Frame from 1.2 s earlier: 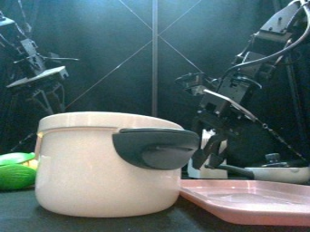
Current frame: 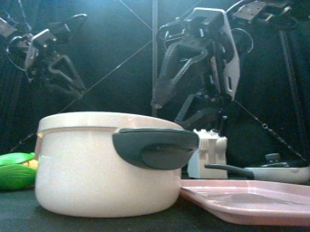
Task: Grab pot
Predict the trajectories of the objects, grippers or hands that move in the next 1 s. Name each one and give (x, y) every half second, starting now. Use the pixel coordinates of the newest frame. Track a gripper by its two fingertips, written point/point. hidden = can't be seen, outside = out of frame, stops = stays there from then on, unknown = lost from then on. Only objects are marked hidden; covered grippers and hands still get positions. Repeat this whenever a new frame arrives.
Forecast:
right gripper: (155, 107)/(172, 129) (139, 125)/(161, 144) (141, 141)/(164, 155)

